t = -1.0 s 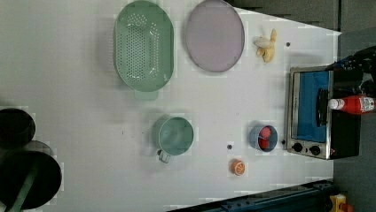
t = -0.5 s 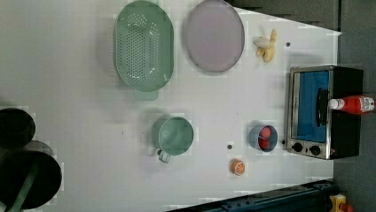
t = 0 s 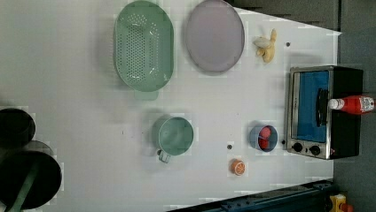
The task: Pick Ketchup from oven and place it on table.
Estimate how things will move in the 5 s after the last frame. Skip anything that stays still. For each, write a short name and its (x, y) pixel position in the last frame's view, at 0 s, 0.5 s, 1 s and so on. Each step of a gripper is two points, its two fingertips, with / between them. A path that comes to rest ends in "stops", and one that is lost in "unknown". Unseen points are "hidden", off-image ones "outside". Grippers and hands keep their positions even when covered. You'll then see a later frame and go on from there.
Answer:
red ketchup bottle: (355, 105) (355, 105) (355, 105) (354, 105) (352, 106) (353, 106) (360, 104) (369, 98) (357, 90) (322, 96) (286, 102)
black robot gripper: outside (363, 104)/(367, 133) (368, 102)/(369, 127) (371, 94)/(370, 119) (360, 94)/(360, 121) (360, 95)/(359, 119) (366, 95)/(364, 115) outside outside outside outside

